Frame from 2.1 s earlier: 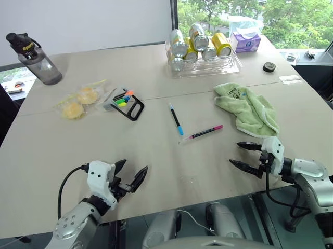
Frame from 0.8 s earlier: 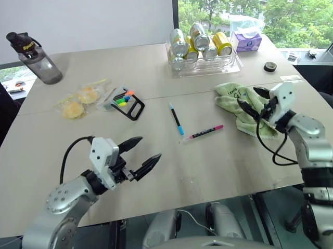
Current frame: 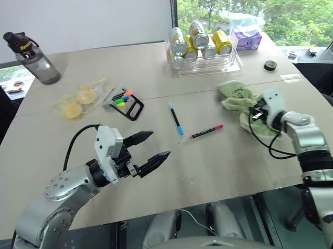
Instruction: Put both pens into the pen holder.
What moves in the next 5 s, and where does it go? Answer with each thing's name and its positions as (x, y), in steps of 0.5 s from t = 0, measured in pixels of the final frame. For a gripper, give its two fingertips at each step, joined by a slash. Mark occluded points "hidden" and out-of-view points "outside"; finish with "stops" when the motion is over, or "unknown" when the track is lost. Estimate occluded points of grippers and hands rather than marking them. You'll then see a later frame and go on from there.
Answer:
green towel: (249, 108) (297, 126) stops
pink and black pen: (201, 134) (197, 133) (197, 133) (197, 133) (196, 131) (189, 124) (179, 117) (172, 111) (152, 97) (131, 97) (127, 98)
blue and black pen: (176, 119) (172, 119) (172, 119) (172, 119) (170, 114) (166, 98) (164, 92) stops
left gripper: (153, 132)/(171, 151) (163, 127)/(177, 149) (162, 131)/(176, 154) (158, 139)/(170, 162) (152, 139)/(165, 161) (157, 119)/(170, 129) (165, 109)/(177, 111) (169, 103)/(173, 103) (155, 89)/(158, 91) (143, 91)/(146, 98) (136, 94)/(141, 101)
right gripper: (253, 103)/(249, 107) (296, 126)/(293, 128) (260, 115)/(257, 126) (220, 109)/(216, 129) (202, 123)/(201, 137) (198, 123)/(197, 131) (186, 119)/(185, 125) (187, 115)/(184, 123) (208, 105)/(201, 121) (232, 95)/(225, 111) (231, 93)/(224, 109)

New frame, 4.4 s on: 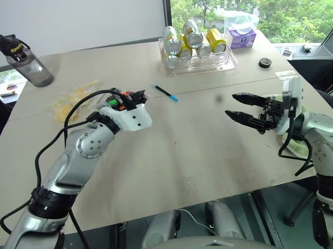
pink and black pen: (132, 97) (127, 98) (123, 99) hidden hidden hidden (114, 100) stops
blue and black pen: (164, 92) (164, 92) (164, 92) (164, 92) (164, 92) (166, 91) (166, 91) hidden hidden hidden (156, 103)
left gripper: (144, 91)/(147, 98) (137, 93)/(142, 100) (131, 95)/(137, 103) (118, 85)/(135, 103) (107, 76)/(133, 101) (133, 79)/(164, 85) (158, 87)/(179, 89) (163, 94)/(178, 95) (166, 95)/(176, 97) (171, 97)/(173, 98) (158, 107)/(161, 108)
right gripper: (232, 95)/(225, 111) (231, 93)/(224, 109) (231, 91)/(224, 107) (231, 89)/(223, 106) (230, 87)/(222, 104) (229, 90)/(221, 106) (233, 96)/(224, 111) (240, 99)/(231, 114) (255, 104)/(241, 114) (250, 105)/(238, 116) (245, 106)/(233, 117)

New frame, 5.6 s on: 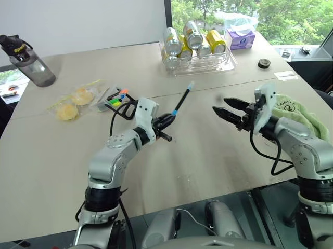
blue and black pen: (183, 100) (201, 103) (202, 102) (196, 113) (190, 125) (188, 124) (174, 108) (152, 86) (141, 90) (131, 93) (124, 95)
left gripper: (172, 114)/(176, 116) (186, 118)/(190, 121) (188, 120)/(191, 123) (189, 116)/(196, 127) (191, 117)/(199, 130) (192, 122)/(194, 126) (180, 105)/(182, 109) (159, 81)/(161, 85) (148, 85)/(151, 89) (138, 88)/(141, 92) (127, 88)/(133, 95)
right gripper: (224, 99)/(212, 107) (208, 94)/(204, 97) (206, 88)/(203, 89) (197, 100)/(193, 104) (188, 112)/(183, 119) (189, 113)/(185, 122) (206, 103)/(200, 117) (225, 87)/(218, 100) (225, 86)/(219, 99) (224, 87)/(218, 100) (224, 88)/(218, 102)

